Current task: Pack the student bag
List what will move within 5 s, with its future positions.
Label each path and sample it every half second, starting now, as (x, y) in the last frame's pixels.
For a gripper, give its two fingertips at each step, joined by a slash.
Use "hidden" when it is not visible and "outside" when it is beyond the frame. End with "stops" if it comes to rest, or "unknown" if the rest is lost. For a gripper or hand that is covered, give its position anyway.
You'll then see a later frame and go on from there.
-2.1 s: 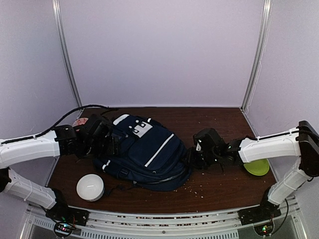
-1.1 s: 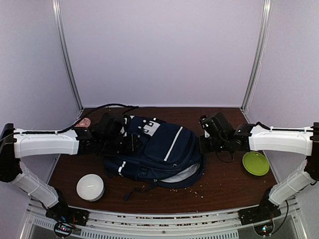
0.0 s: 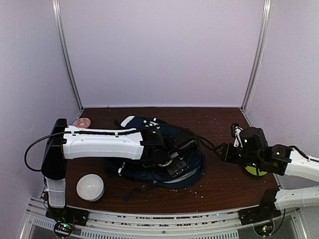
left gripper: (183, 174)/(176, 178) (179, 162)/(175, 165) (173, 148)/(170, 151) (172, 142)/(169, 144) (176, 148)/(174, 151) (175, 148)/(173, 151) (175, 148)/(173, 151) (175, 148)/(173, 151) (175, 149)/(173, 151) (174, 148)/(172, 150) (168, 144)/(166, 146)
right gripper: (214, 148)/(216, 154) (210, 147)/(213, 153) (203, 146)/(205, 152) (195, 145)/(197, 150) (185, 142)/(187, 147) (184, 146)/(185, 151) (195, 155)/(195, 159) (191, 147)/(192, 152) (191, 149)/(192, 153) (195, 155)/(196, 159) (197, 151)/(200, 156)

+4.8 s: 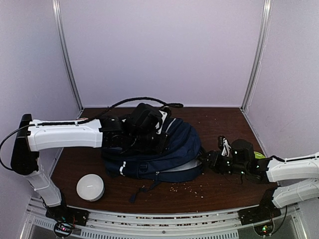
left gripper: (171, 145)/(169, 148) (158, 140)/(157, 143) (147, 137)/(146, 140) (150, 137)/(149, 140) (152, 133)/(151, 136) (159, 137)/(158, 140) (167, 144)/(166, 147) (171, 147)/(169, 150) (174, 145)/(172, 148) (181, 139)/(179, 143) (183, 138)/(181, 144)
right gripper: (198, 156)/(200, 160) (197, 142)/(201, 149) (191, 136)/(194, 145) (183, 136)/(183, 146) (183, 138)/(183, 146) (190, 148)/(190, 155) (199, 160)/(201, 166) (201, 165)/(202, 169) (199, 152)/(199, 156) (197, 142)/(198, 146) (192, 159)/(194, 164)

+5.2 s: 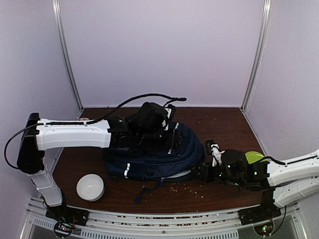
left gripper: (184, 137)/(181, 144) (168, 159)/(160, 167) (160, 176)/(150, 181) (160, 173)/(151, 178) (160, 172)/(152, 176) (161, 171)/(154, 175) (161, 170)/(155, 173) (161, 169)/(157, 172) (162, 168)/(158, 170) stops
right gripper: (190, 167)/(192, 172) (197, 163)/(200, 170) (202, 163)/(205, 171) (200, 163)/(204, 171) (195, 164)/(198, 172) (190, 166)/(192, 173) (185, 167)/(186, 173) (179, 168)/(180, 174) (174, 170)/(174, 175) (172, 170)/(171, 175) (175, 169)/(174, 174)

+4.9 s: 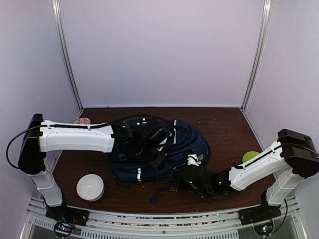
left gripper: (162, 167)/(159, 169) (162, 167)/(159, 169) (162, 167)/(159, 169) (161, 168)/(158, 170) (160, 169)/(157, 171) (160, 169)/(157, 171) (159, 169)/(156, 172) (158, 170)/(155, 172) (157, 172)/(154, 174) stops
right gripper: (174, 169)/(174, 174) (175, 170)/(174, 174) (176, 171)/(175, 176) (189, 171)/(188, 177) (193, 170)/(192, 176) (181, 169)/(181, 174) (180, 168)/(180, 173) (183, 172)/(185, 178) (175, 173)/(176, 178) (175, 170)/(175, 175) (184, 169)/(185, 174)

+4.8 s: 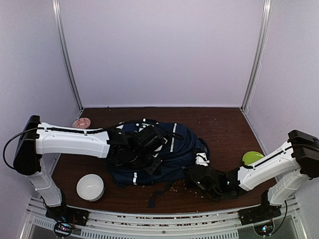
navy blue backpack: (158, 153) (158, 153) (158, 153) (158, 153) (157, 153) (157, 154) (159, 153) (159, 153) (159, 153) (159, 153) (164, 145)
left gripper: (159, 172)/(156, 175) (159, 172)/(156, 175) (159, 172)/(156, 175) (158, 172)/(155, 175) (158, 173)/(155, 175) (157, 174)/(154, 176) (162, 173)/(159, 175) (161, 174)/(154, 182) (153, 175)/(151, 183) (142, 175)/(140, 182) (139, 155)/(137, 159)
right gripper: (183, 169)/(184, 173) (186, 170)/(187, 175) (185, 170)/(186, 175) (186, 171)/(186, 176) (189, 170)/(189, 174) (201, 164)/(201, 168) (207, 166)/(208, 171) (208, 168)/(209, 172) (207, 167)/(208, 172) (206, 168)/(207, 173) (199, 167)/(199, 171)

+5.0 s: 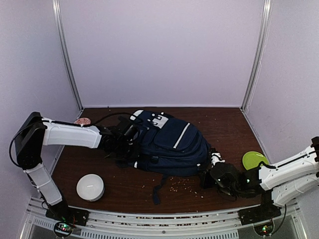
navy blue backpack: (164, 145) (174, 139) (176, 138) (176, 138) (176, 138) (176, 138) (176, 138) (176, 138) (176, 138) stops
left gripper: (139, 154)/(137, 157) (148, 143)/(146, 147) (149, 143)/(147, 146) (149, 144)/(148, 148) (148, 143)/(146, 148) (165, 147)/(164, 156) (195, 145)/(192, 155) (195, 157)/(189, 163) (190, 161)/(182, 165) (183, 148)/(178, 151) (180, 144)/(176, 147)
right gripper: (199, 167)/(199, 171) (193, 167)/(193, 172) (194, 167)/(194, 172) (202, 171)/(204, 175) (202, 173)/(205, 177) (212, 158)/(214, 167) (221, 158)/(224, 168) (220, 160)/(224, 170) (217, 162)/(221, 171) (211, 162)/(214, 171) (204, 167)/(207, 174)

